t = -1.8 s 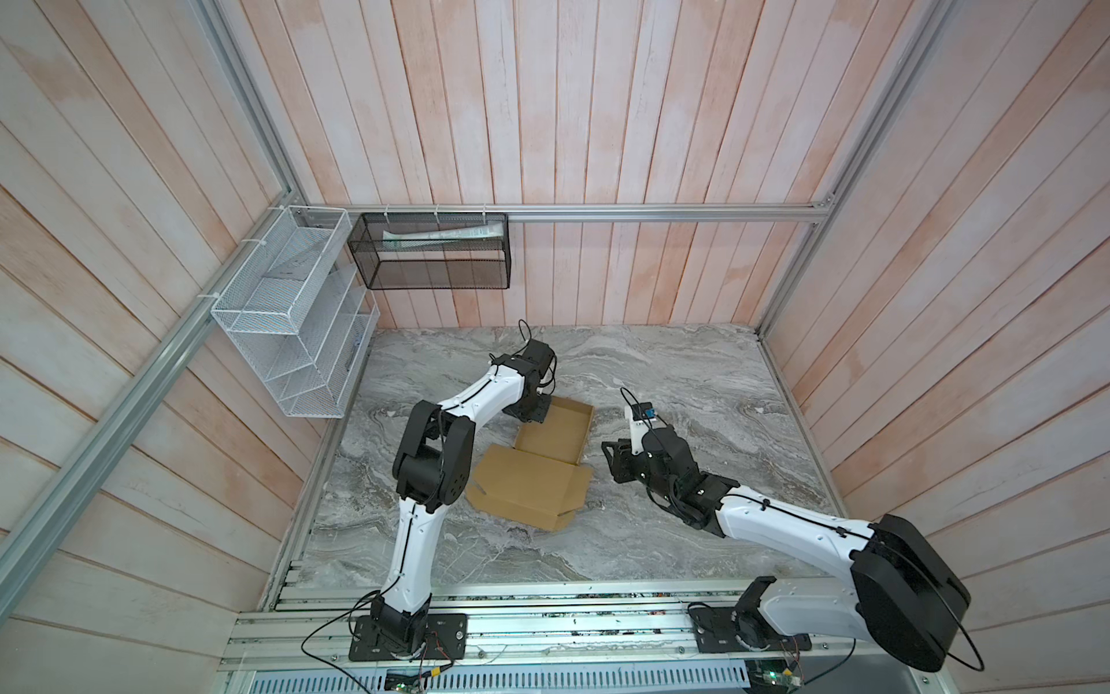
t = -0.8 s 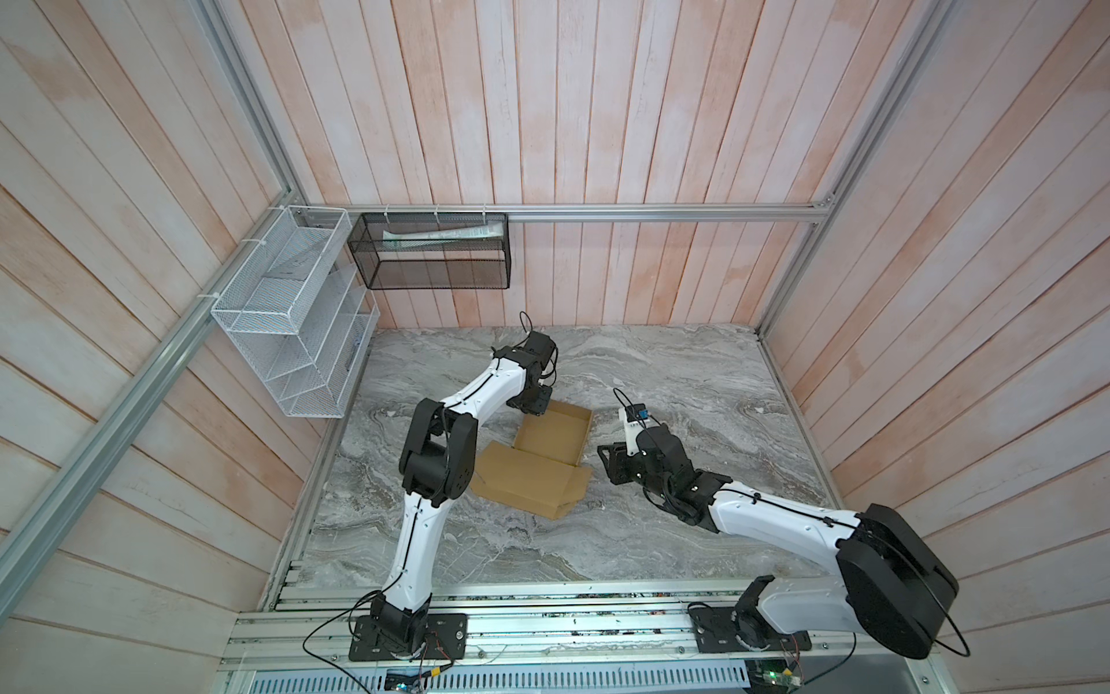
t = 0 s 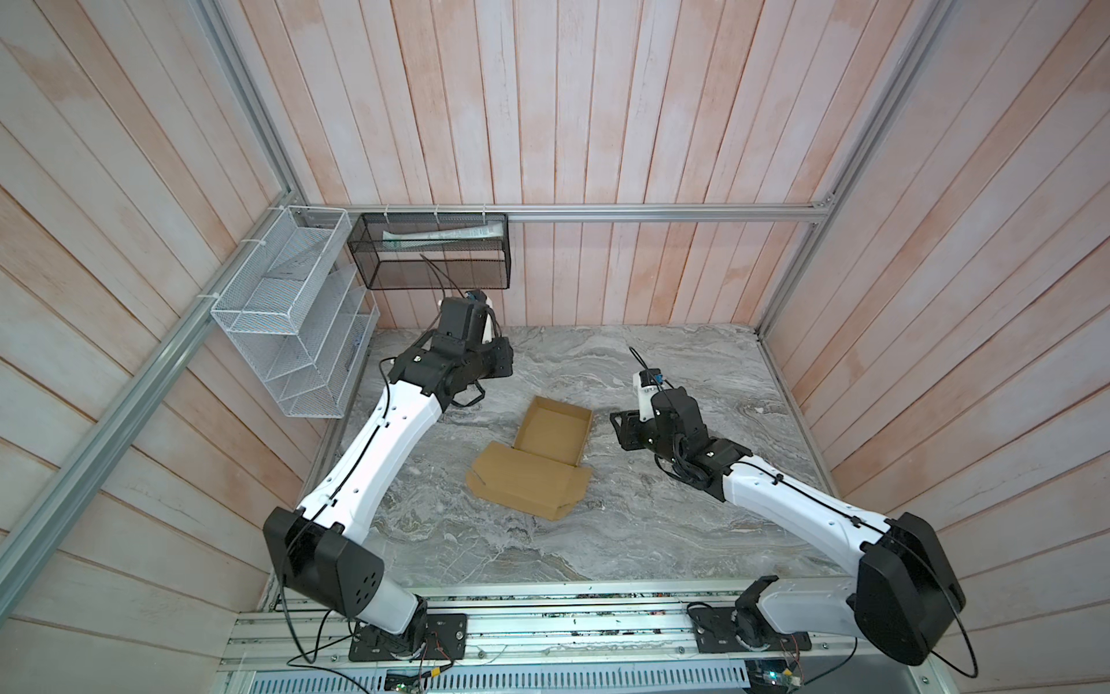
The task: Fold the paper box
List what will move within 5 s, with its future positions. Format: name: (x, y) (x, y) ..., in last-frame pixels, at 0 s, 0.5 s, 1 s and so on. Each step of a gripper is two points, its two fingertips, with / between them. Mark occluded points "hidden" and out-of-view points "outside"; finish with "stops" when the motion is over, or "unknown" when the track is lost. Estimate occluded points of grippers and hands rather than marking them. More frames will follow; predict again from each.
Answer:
brown cardboard box: (536, 462) (536, 462) (536, 462) (536, 462) (536, 462) (536, 460) (536, 456) (535, 449) (538, 444) (547, 439) (547, 435)
robot's left gripper: (493, 356)/(512, 354) (450, 424)/(470, 417) (425, 471)/(444, 462) (453, 514)/(467, 504) (469, 519)/(481, 510) (483, 508)/(494, 499) (491, 498)/(503, 488) (487, 477)/(500, 467) (488, 449)/(500, 440) (501, 423)/(513, 415) (496, 403)/(508, 397)
robot's right gripper: (611, 415)/(625, 414) (599, 406)/(615, 404) (585, 403)/(599, 400) (579, 410)/(592, 405) (570, 420)/(582, 414) (562, 430)/(573, 424) (554, 447)/(564, 441) (546, 458)/(556, 452) (538, 459)/(548, 453) (527, 456)/(537, 450) (519, 446)/(529, 442)

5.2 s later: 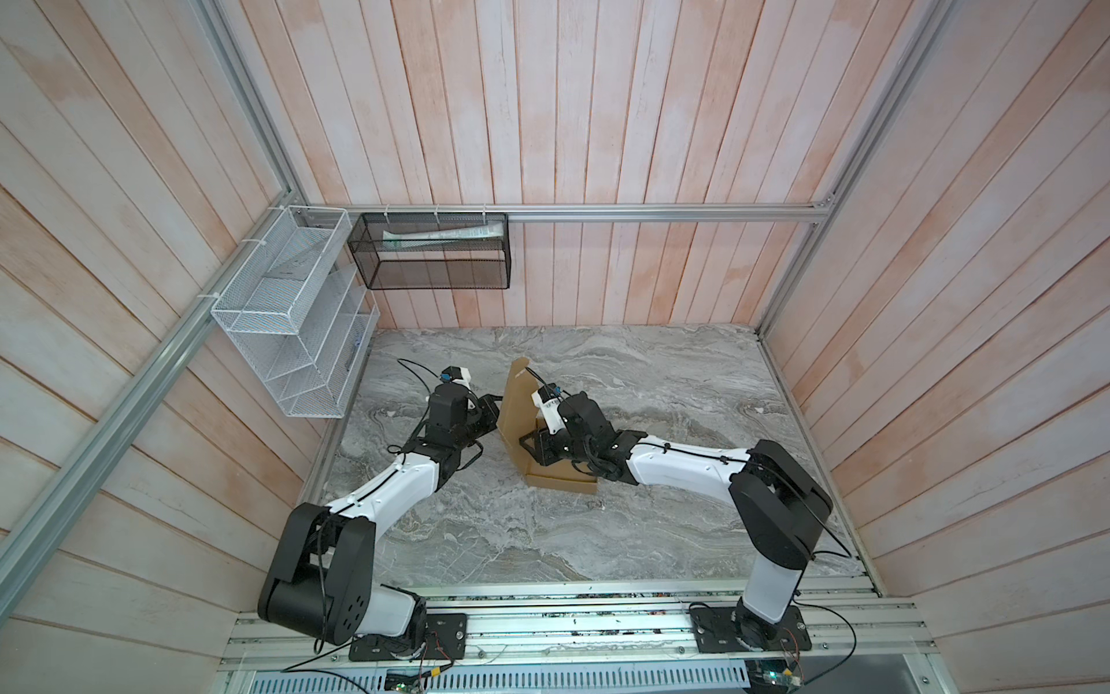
brown cardboard box: (545, 434) (537, 435) (530, 437) (527, 437) (525, 437) (524, 437) (514, 441) (512, 442) (519, 438) (523, 434) (527, 431)
robot's left gripper: (494, 406)/(506, 400) (482, 442)/(495, 435) (476, 456)/(489, 448) (476, 463)/(489, 455) (477, 478)/(489, 470) (482, 482)/(494, 474) (479, 488)/(491, 479) (481, 492)/(492, 483) (496, 489)/(506, 480) (495, 471)/(505, 464) (498, 462)/(507, 456)
robot's right gripper: (520, 440)/(530, 436) (533, 450)/(543, 447) (540, 452)/(550, 450) (546, 451)/(557, 449) (549, 450)/(559, 448) (551, 455)/(562, 453) stops

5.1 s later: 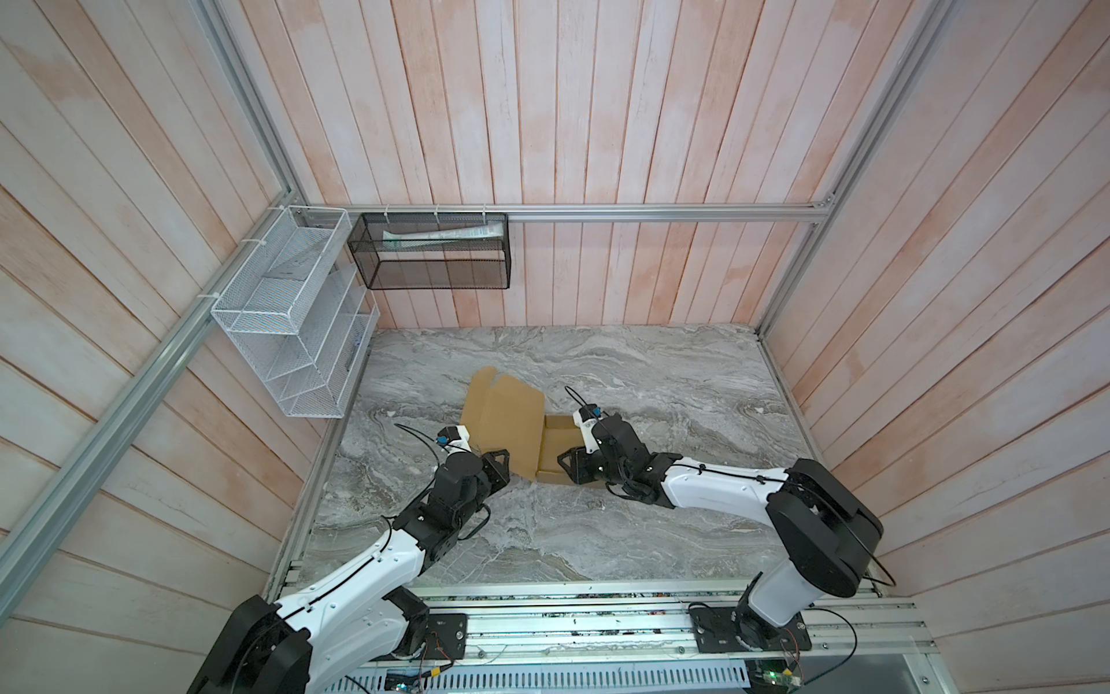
brown cardboard box: (527, 430) (534, 426) (542, 422) (550, 418) (558, 415) (568, 416) (578, 428) (578, 424) stops
robot's left gripper: (500, 458)/(507, 453) (504, 444)/(507, 443) (505, 437)/(506, 437) (505, 426)/(506, 426) (517, 417)/(518, 417) (525, 403)/(526, 404) (536, 410)/(537, 411) (536, 405)/(536, 405) stops
robot's right gripper: (558, 458)/(567, 456) (561, 451)/(570, 449) (568, 437)/(580, 432) (577, 408)/(593, 400) (593, 393)/(608, 382) (609, 386)/(623, 374) (619, 382)/(633, 370) (616, 383)/(628, 373) (609, 386)/(617, 379) (608, 381)/(612, 378) (607, 383)/(607, 383)

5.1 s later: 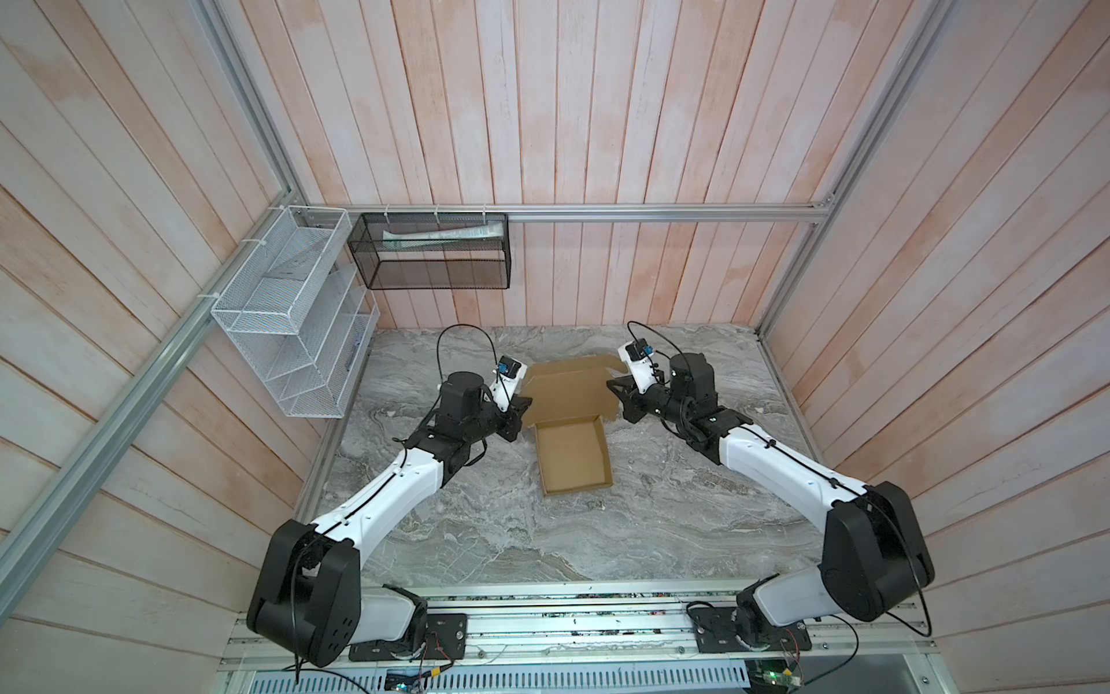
brown cardboard box: (572, 418) (570, 417) (568, 416) (565, 416) (561, 417) (555, 418) (550, 418) (547, 420) (544, 425) (535, 438) (530, 445)
robot's left gripper: (527, 399)/(531, 402) (524, 398)/(531, 402) (518, 390)/(526, 394) (521, 391)/(524, 392) (517, 387)/(518, 387) (517, 386)/(518, 386) (512, 388)/(513, 388) (510, 388)/(511, 388) (508, 394)/(509, 394) (500, 406)/(501, 406) (497, 414)/(497, 414)
robot's right gripper: (608, 383)/(608, 383) (606, 382)/(606, 382) (604, 380)/(604, 380) (601, 378)/(601, 378) (592, 378)/(593, 378) (583, 389)/(591, 386) (579, 386)/(589, 383) (585, 389)/(588, 388) (579, 393)/(580, 393) (568, 405)/(569, 405) (563, 413)/(563, 413)

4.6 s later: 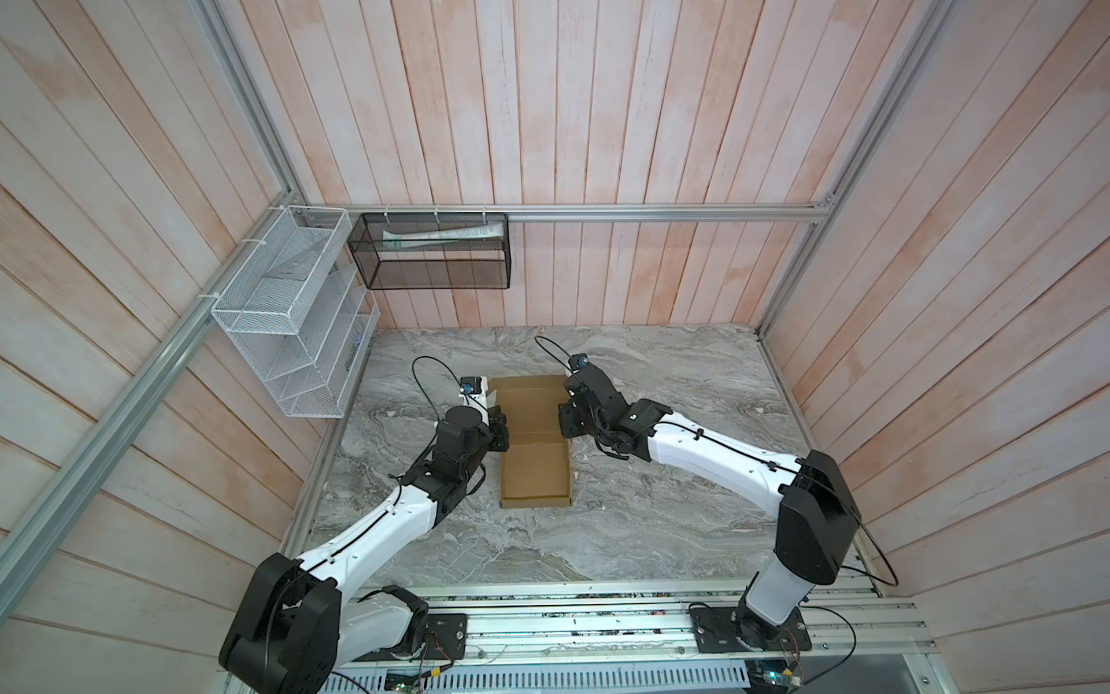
brown cardboard box: (532, 441) (529, 446) (529, 448) (527, 452) (524, 457) (521, 463) (519, 470) stops
robot's left gripper: (499, 409)/(500, 409) (496, 415)/(497, 415) (496, 416)/(496, 416) (492, 422)/(492, 422) (488, 427)/(489, 427) (482, 439)/(483, 439) (481, 441)/(482, 441) (479, 447)/(479, 447) (481, 456)/(481, 456) stops
robot's right gripper: (567, 408)/(567, 408) (563, 413)/(563, 413) (557, 416)/(561, 415) (555, 421)/(558, 420) (553, 425)/(555, 425) (548, 438)/(551, 437) (548, 441)/(550, 441) (546, 443)/(548, 443) (544, 457)/(550, 456) (556, 460)/(571, 456) (554, 440)/(574, 425)

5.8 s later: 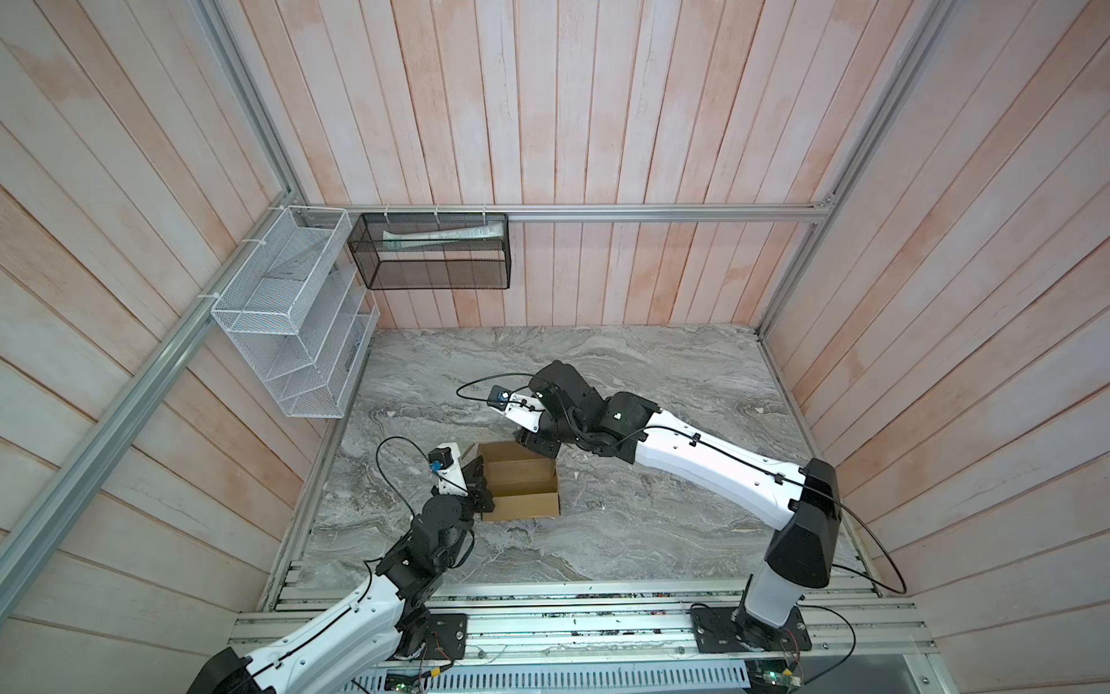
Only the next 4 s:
robot's left gripper: (481, 459)/(481, 459) (480, 459)/(481, 459) (480, 460)/(480, 460) (480, 461)/(480, 461) (479, 462)/(480, 462) (474, 467)/(482, 467) (468, 473)/(479, 471) (442, 474)/(456, 468) (434, 476)/(447, 470)
robot's right gripper: (516, 434)/(525, 411) (514, 441)/(521, 418) (508, 451)/(515, 426) (502, 457)/(507, 438) (505, 452)/(506, 448) (507, 467)/(507, 465) (512, 479)/(512, 477) (513, 507)/(517, 490) (510, 527)/(518, 502)

